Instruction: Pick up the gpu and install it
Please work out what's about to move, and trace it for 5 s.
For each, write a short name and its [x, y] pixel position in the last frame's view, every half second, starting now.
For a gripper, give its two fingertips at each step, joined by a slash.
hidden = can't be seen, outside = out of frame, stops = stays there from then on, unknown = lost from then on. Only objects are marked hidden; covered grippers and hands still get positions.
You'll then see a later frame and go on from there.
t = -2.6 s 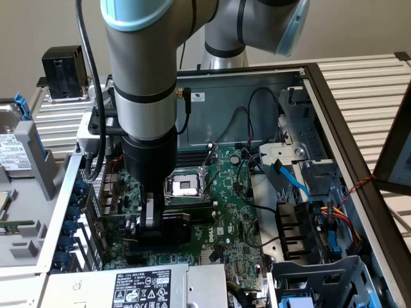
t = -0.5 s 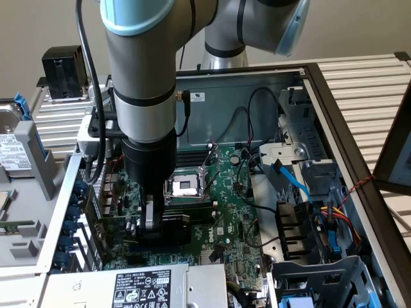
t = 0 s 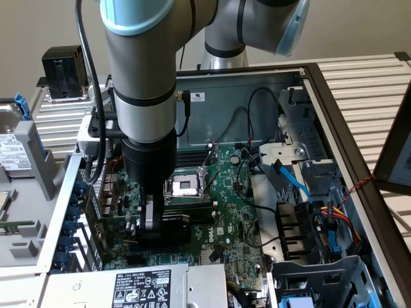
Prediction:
black robot gripper: [152, 242]/[152, 233] [152, 242]/[152, 233] [152, 242]/[152, 233] [152, 242]/[152, 233] [151, 244]/[152, 233] [150, 244]/[152, 227] [149, 239]/[151, 214] [149, 232]/[151, 202] [148, 224]/[150, 193] [148, 222]/[150, 191] [148, 219]/[150, 195]

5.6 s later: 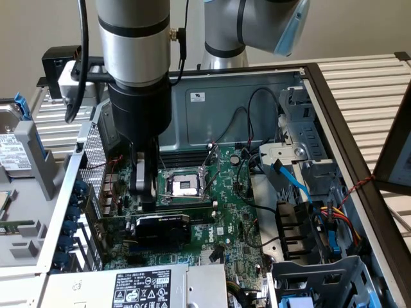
black robot gripper: [149, 210]/[150, 205] [147, 211]/[148, 207] [146, 212]/[146, 209] [142, 214]/[142, 211] [141, 215]/[141, 212] [142, 216]/[142, 213] [143, 217]/[143, 214] [143, 217]/[143, 214] [143, 218]/[143, 215] [143, 218]/[143, 214] [141, 211]/[141, 208]

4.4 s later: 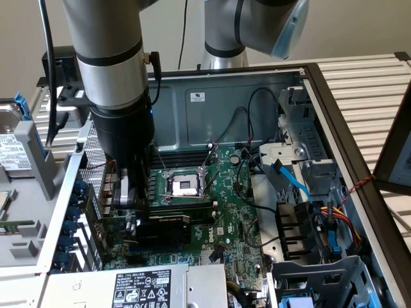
black robot gripper: [143, 219]/[143, 216] [141, 212]/[141, 209] [142, 206]/[142, 203] [145, 200]/[145, 197] [151, 193]/[151, 189] [156, 196]/[156, 193] [162, 203]/[162, 200] [163, 208]/[163, 205] [163, 212]/[163, 209] [163, 214]/[163, 211] [163, 216]/[163, 213]

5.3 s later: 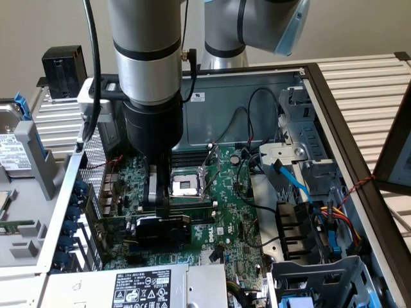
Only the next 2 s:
black robot gripper: [162, 218]/[162, 214] [161, 215]/[161, 212] [159, 212]/[159, 209] [157, 209]/[157, 206] [155, 207]/[155, 203]

